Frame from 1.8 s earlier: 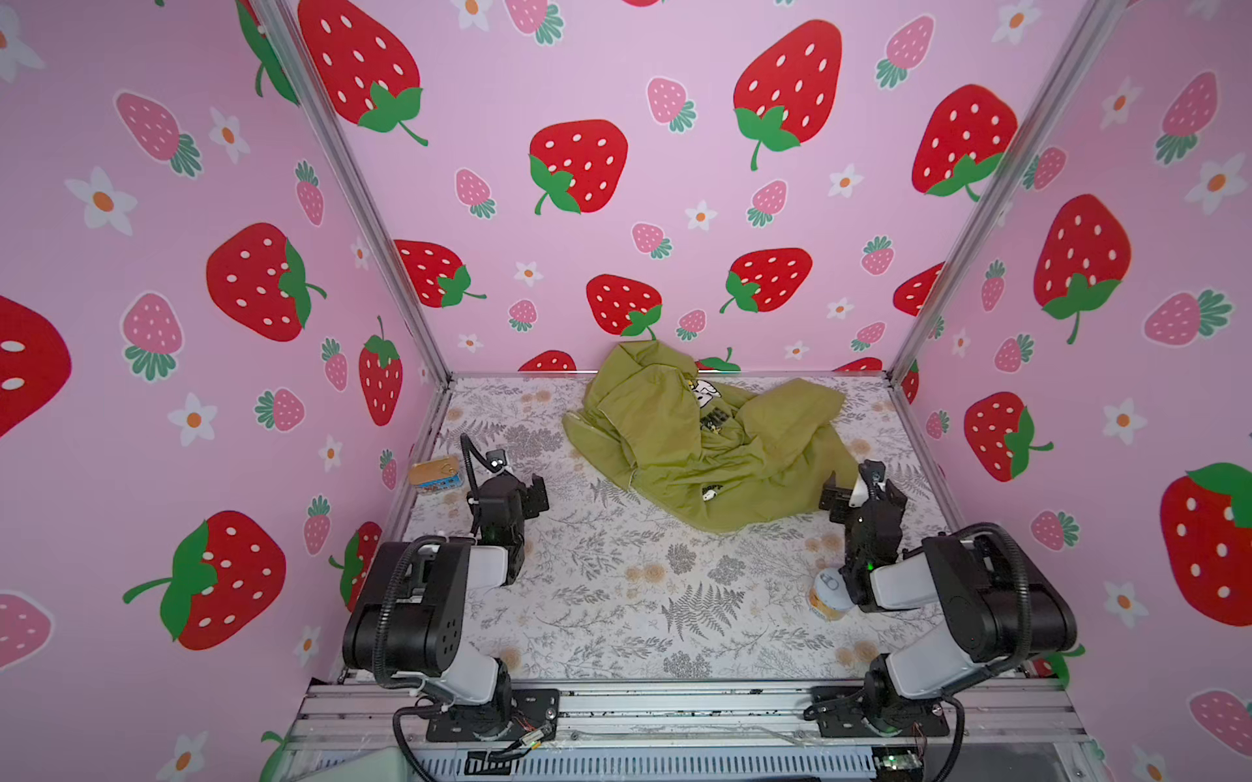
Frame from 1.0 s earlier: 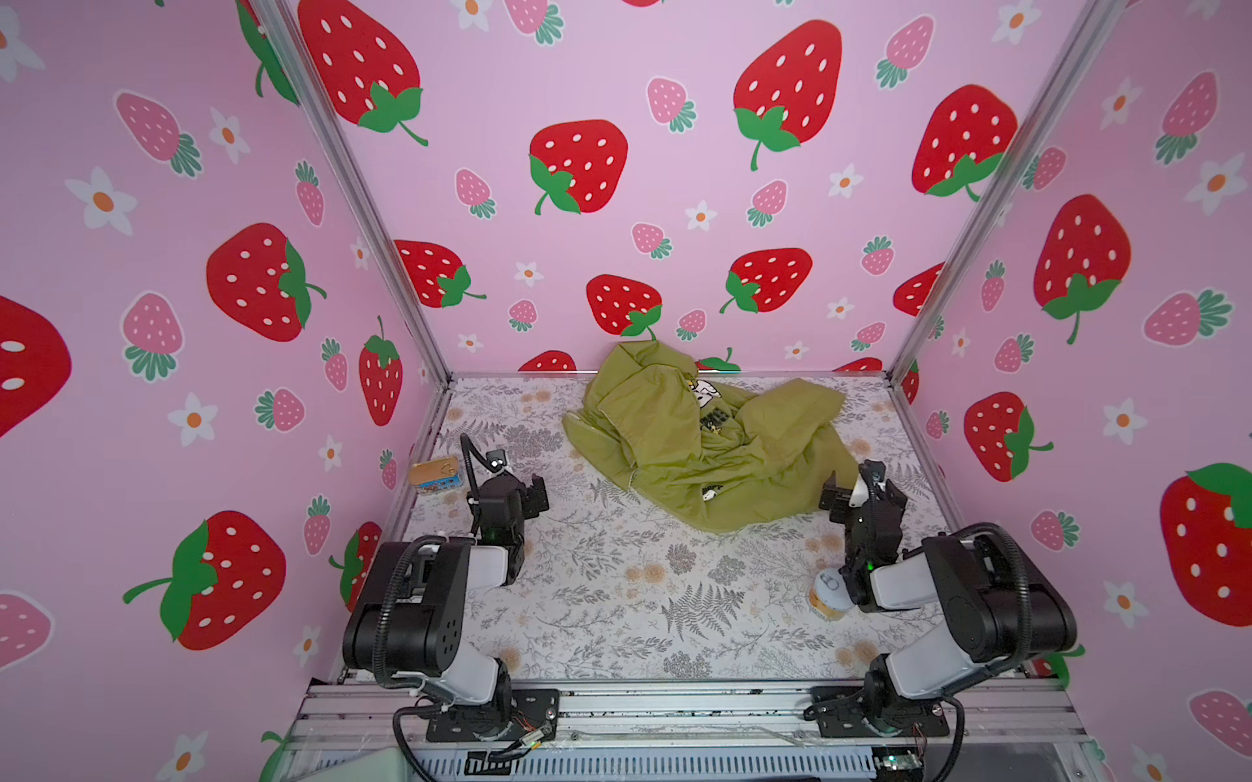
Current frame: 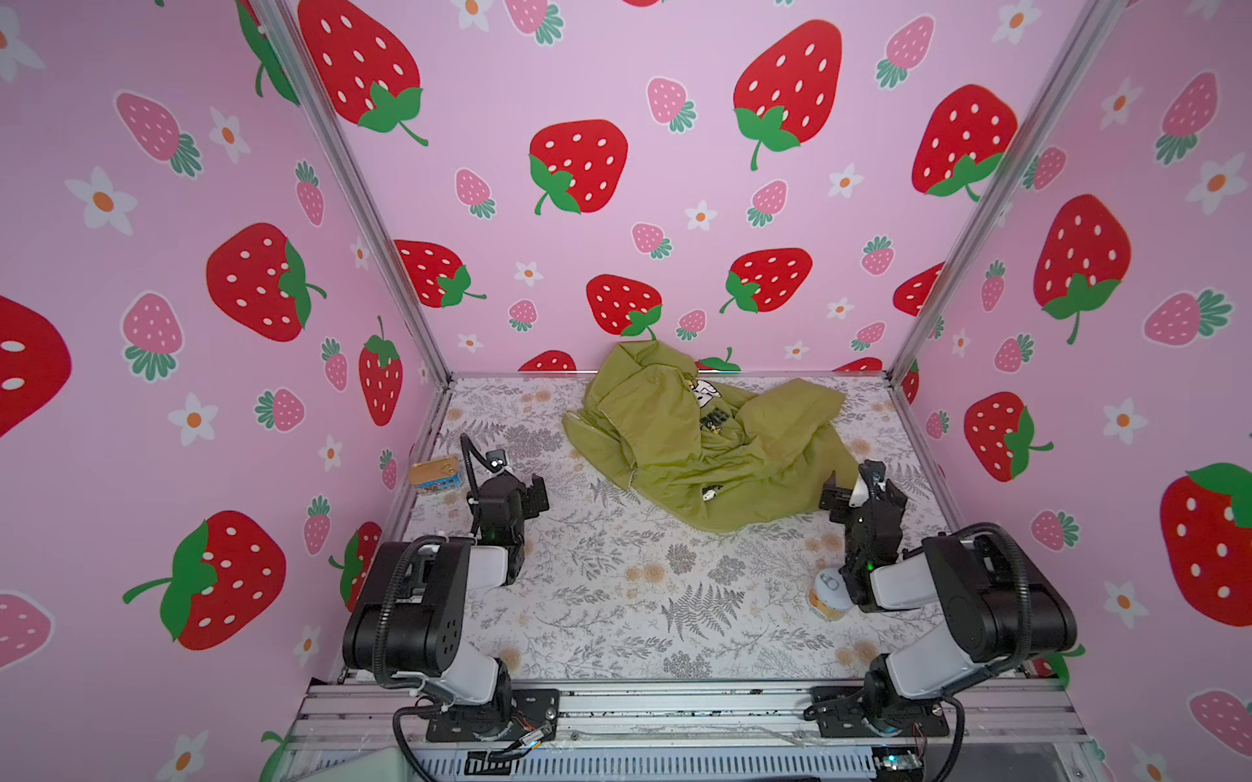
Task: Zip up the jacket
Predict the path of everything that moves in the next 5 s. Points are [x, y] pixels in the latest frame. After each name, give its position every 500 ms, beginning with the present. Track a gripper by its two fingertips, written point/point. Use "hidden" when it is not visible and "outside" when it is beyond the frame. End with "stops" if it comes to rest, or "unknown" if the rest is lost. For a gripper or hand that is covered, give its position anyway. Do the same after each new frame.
robot's left gripper: [488, 486]/[533, 477] [488, 486]/[533, 477] [488, 486]/[533, 477] [486, 484]/[532, 476] [468, 440]/[516, 422] [523, 487]/[560, 464] [545, 524]/[576, 499] [535, 517]/[562, 490] [556, 490]/[584, 467] [606, 462]/[637, 444] [639, 440]/[672, 428]
robot's right gripper: [837, 473]/[886, 484] [837, 473]/[886, 484] [837, 473]/[886, 484] [839, 472]/[888, 483] [875, 422]/[926, 445] [787, 435]/[819, 445] [660, 457]/[696, 454] [642, 456]/[657, 454] [672, 419]/[674, 419] [730, 463]/[730, 463] [739, 476]/[739, 476]

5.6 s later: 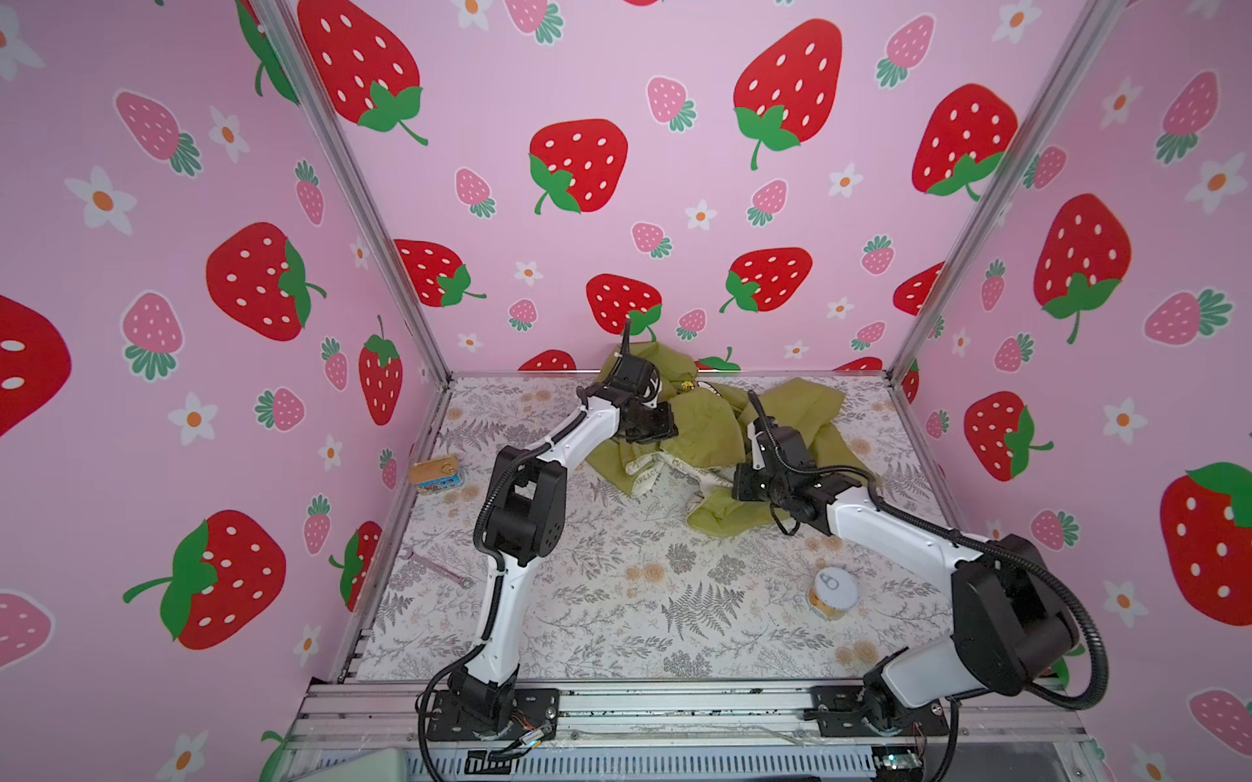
green hooded jacket: [710, 438] [705, 428] [704, 407] [706, 416] [694, 420] [688, 393] [679, 371] [667, 469] [655, 520] stops
robot's left gripper: [670, 434]/[680, 432] [691, 356]/[692, 356] [700, 284]/[701, 284] [720, 262]/[721, 262] [697, 257]/[697, 257] [630, 233]/[631, 234] [558, 206]/[558, 206] [616, 242]/[617, 242] [583, 300]/[584, 300] [518, 341]/[550, 316] [558, 370]/[585, 345]
robot's right gripper: [737, 475]/[737, 475] [724, 455]/[749, 459] [695, 428]/[725, 426] [633, 417]/[669, 409] [639, 372]/[645, 371] [655, 361]/[656, 361] [697, 352]/[698, 351] [661, 365]/[662, 364] [642, 386]/[646, 386] [642, 377]/[664, 381] [689, 434]/[711, 435]

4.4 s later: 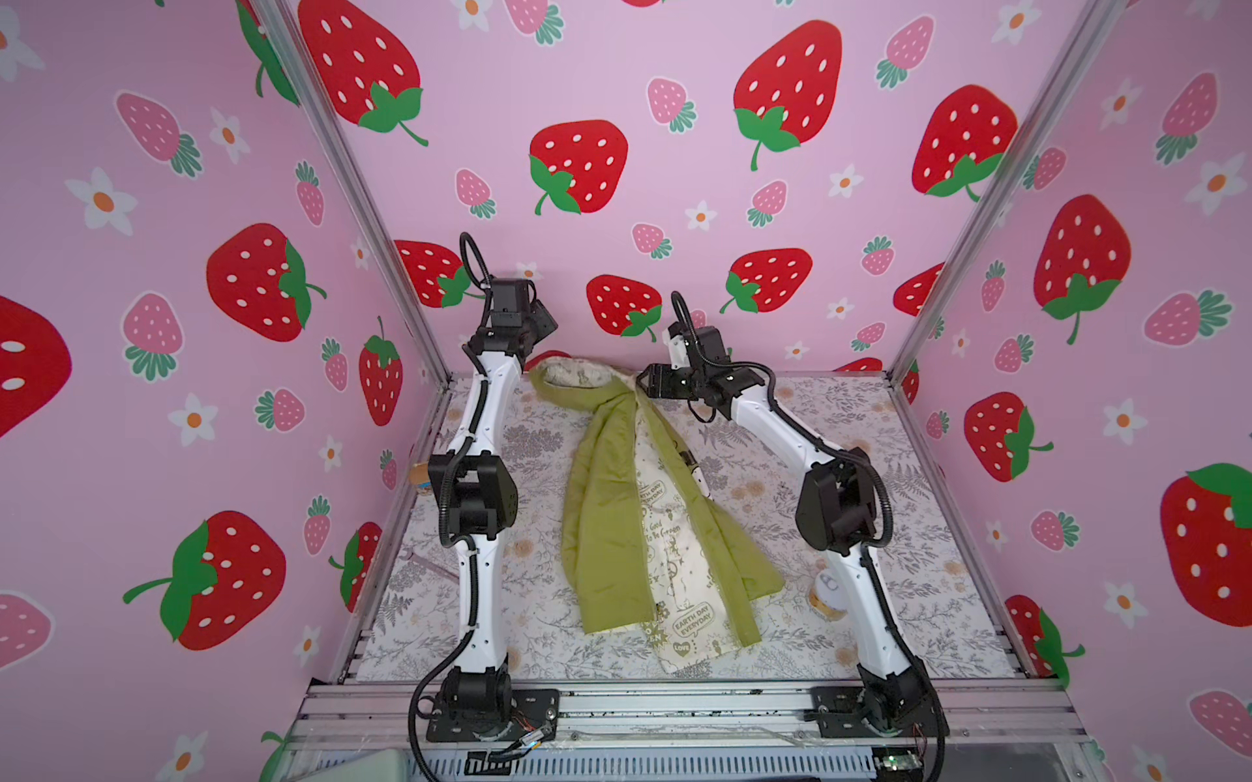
green hooded jacket: [655, 528] [655, 528] [655, 528] [655, 528] [657, 523] [663, 516] [668, 511] [669, 510] [669, 510] [669, 510] [683, 499]
robot's left gripper: [525, 329]/[547, 313] [546, 359]/[575, 333] [644, 448]/[672, 428] [662, 482]/[680, 471] [638, 461]/[638, 461] [616, 461]/[617, 461] [603, 461]/[617, 450] [642, 434]/[657, 420] [642, 451]/[657, 435] [650, 431]/[650, 431] [639, 400]/[640, 399]
robot's right gripper: [636, 378]/[658, 381] [675, 407]/[697, 409] [728, 522]/[752, 525] [724, 530]/[738, 532] [729, 500]/[729, 500] [769, 428]/[769, 428] [756, 440]/[779, 445] [714, 442]/[739, 444] [694, 452]/[717, 451] [703, 454]/[704, 454] [753, 414]/[753, 414]

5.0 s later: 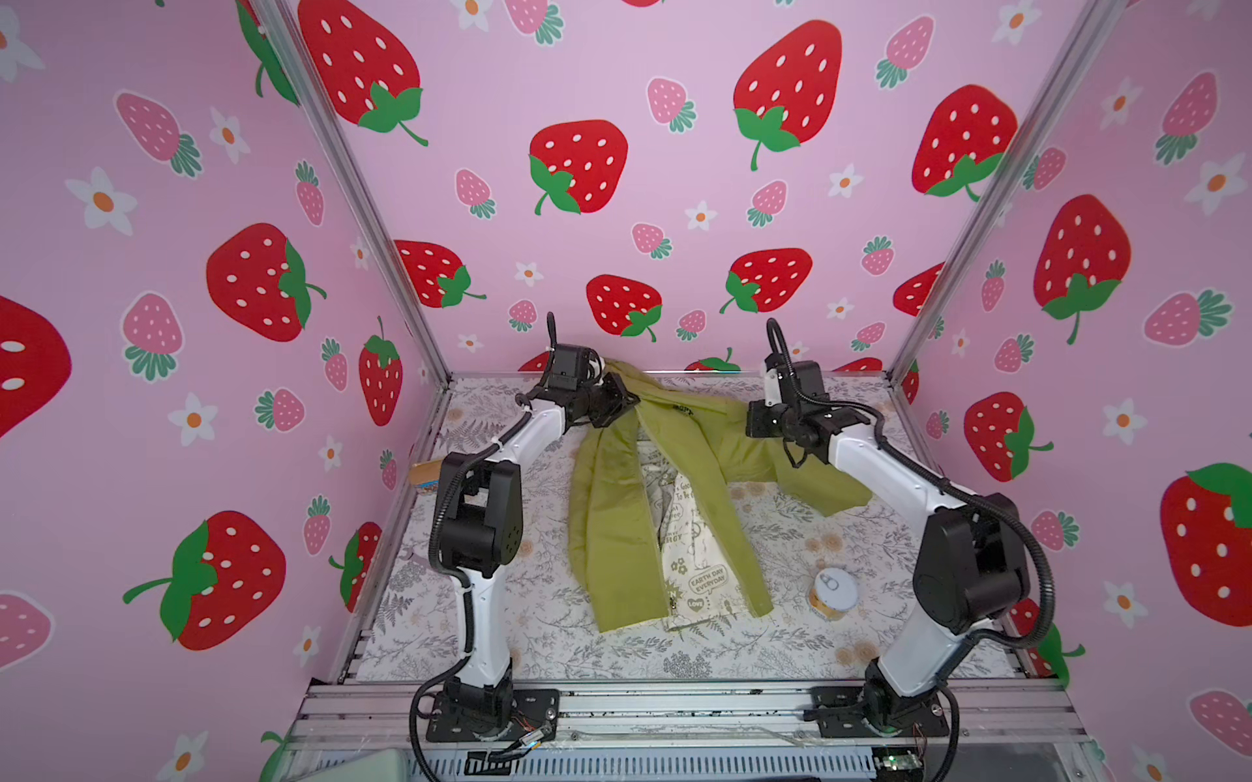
robot's left gripper: [639, 400]/[640, 399] [654, 391]/[661, 385] [613, 401]/[636, 389] [601, 487]/[612, 483] [594, 468]/[594, 468] [575, 473]/[591, 466] [580, 498]/[603, 486] [604, 601]/[628, 586] [609, 617]/[632, 596] [609, 597]/[618, 589] [604, 596]/[610, 589]
robot's right gripper: [753, 414]/[753, 414] [770, 420]/[781, 422] [747, 443]/[774, 445] [720, 520]/[738, 519] [699, 509]/[702, 509] [668, 517]/[672, 517] [670, 516]/[692, 515] [728, 469]/[775, 471] [650, 542]/[670, 539] [631, 570]/[649, 569] [622, 577]/[634, 576]

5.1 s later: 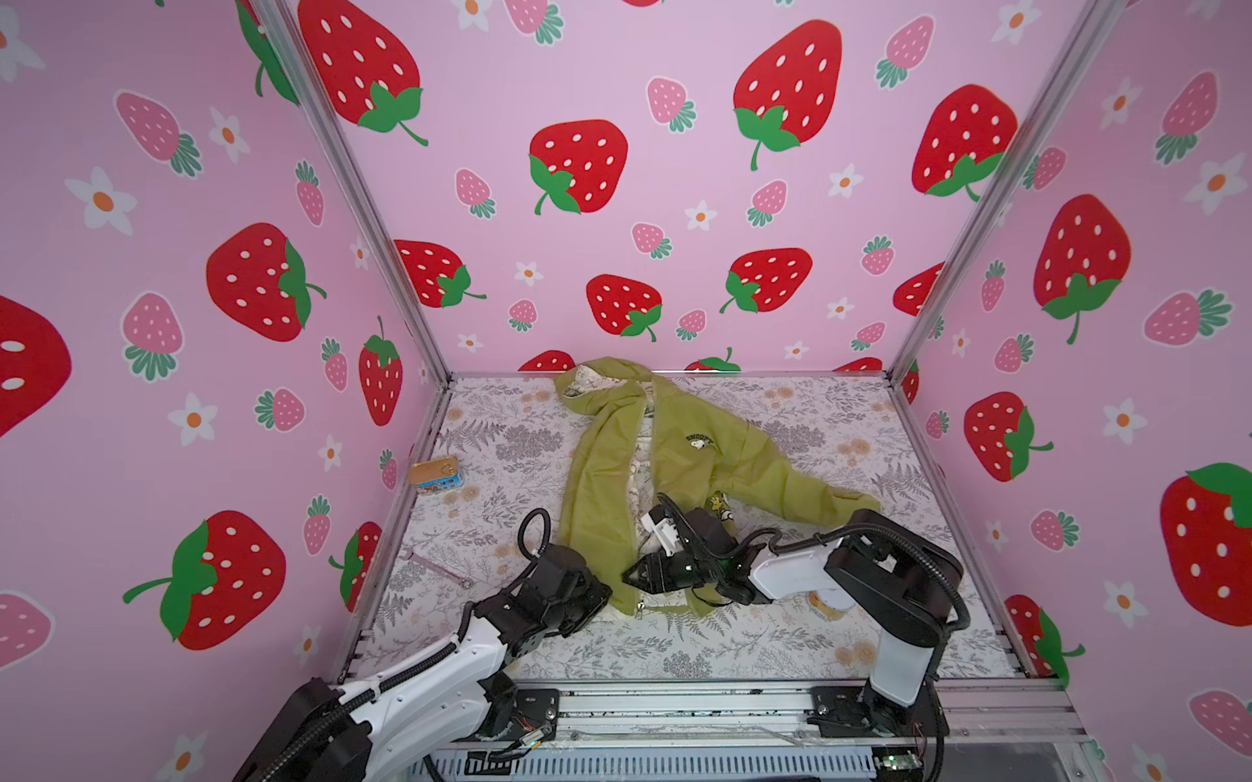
robot's left gripper: [604, 596]/[610, 590] [603, 595]/[609, 589] [602, 595]/[608, 589] [601, 595]/[606, 589] [587, 598]/[607, 574] [574, 563]/[587, 534] [527, 441]/[543, 415] [551, 483]/[567, 458] [601, 540]/[617, 516] [613, 534]/[629, 512] [618, 526]/[631, 506]
robot's right gripper: [622, 579]/[633, 579] [616, 593]/[624, 592] [617, 596]/[625, 594] [617, 604]/[623, 603] [613, 588]/[614, 588] [594, 514]/[594, 514] [568, 400]/[568, 400] [612, 501]/[612, 501] [624, 511]/[624, 511] stops

